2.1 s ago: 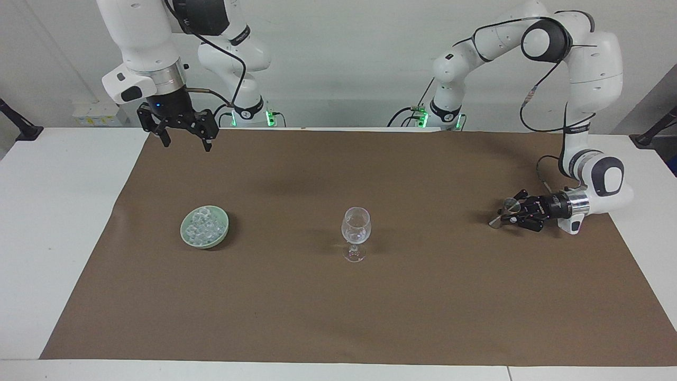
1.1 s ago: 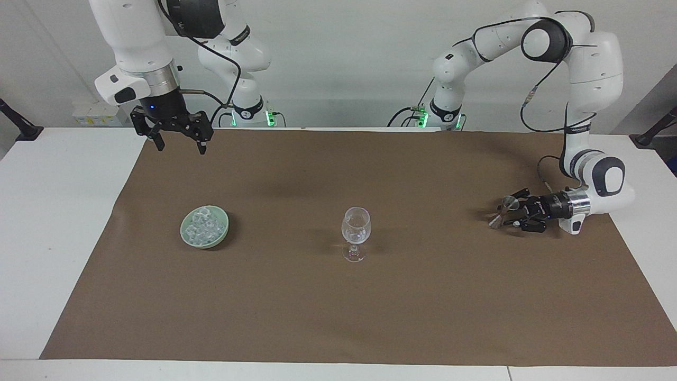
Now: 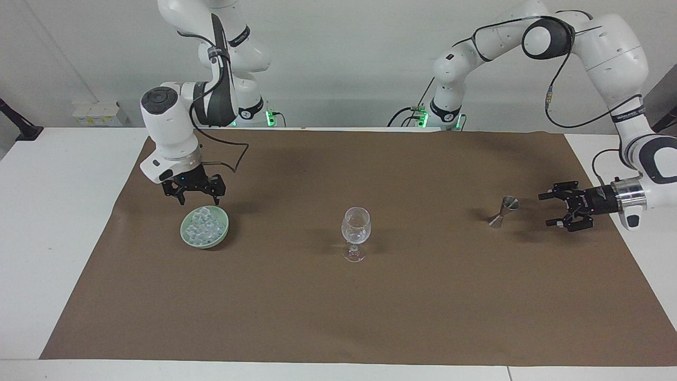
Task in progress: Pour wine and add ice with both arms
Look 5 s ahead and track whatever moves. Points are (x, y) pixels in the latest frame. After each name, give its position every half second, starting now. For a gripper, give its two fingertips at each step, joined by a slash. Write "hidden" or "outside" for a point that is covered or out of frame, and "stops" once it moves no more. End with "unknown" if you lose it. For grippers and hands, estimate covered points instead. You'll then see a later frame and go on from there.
robot's left gripper: (547, 223)/(539, 199) (556, 206)/(556, 185) (527, 177)/(545, 163) (509, 168)/(546, 166) (516, 175)/(555, 178) (520, 174)/(559, 176) (521, 174)/(559, 176) (520, 174)/(559, 176) stops
robot's right gripper: (185, 203)/(216, 203) (183, 211)/(208, 211) (188, 214)/(209, 212) (192, 214)/(207, 213) (200, 214)/(200, 214) (197, 216)/(204, 215) (196, 217)/(205, 216) (193, 218)/(206, 217) (193, 219)/(206, 217) (198, 218)/(206, 217) (200, 215)/(209, 214)

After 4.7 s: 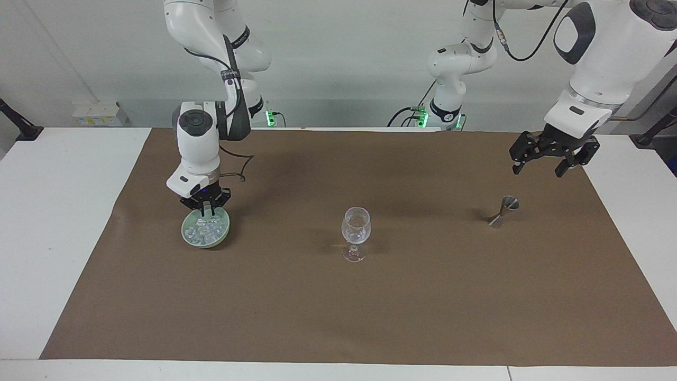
clear ice cube: (207, 216) (206, 215) (230, 209) (299, 199) (340, 201) (354, 208) (357, 222) (357, 230) stops
robot's left gripper: (517, 171)/(557, 173) (516, 169)/(556, 172) (515, 170)/(555, 172) (507, 165)/(547, 167) (507, 164)/(545, 165) (503, 164)/(541, 166) (504, 162)/(542, 164) stops
robot's right gripper: (204, 215)/(212, 214) (198, 214)/(206, 214) (221, 210)/(230, 209) (296, 196)/(305, 195) (332, 199)/(341, 198) (352, 208)/(360, 206) (349, 209)/(364, 206) (322, 206)/(357, 201) (234, 145)/(272, 149) (210, 124)/(250, 129) (180, 116)/(221, 119)

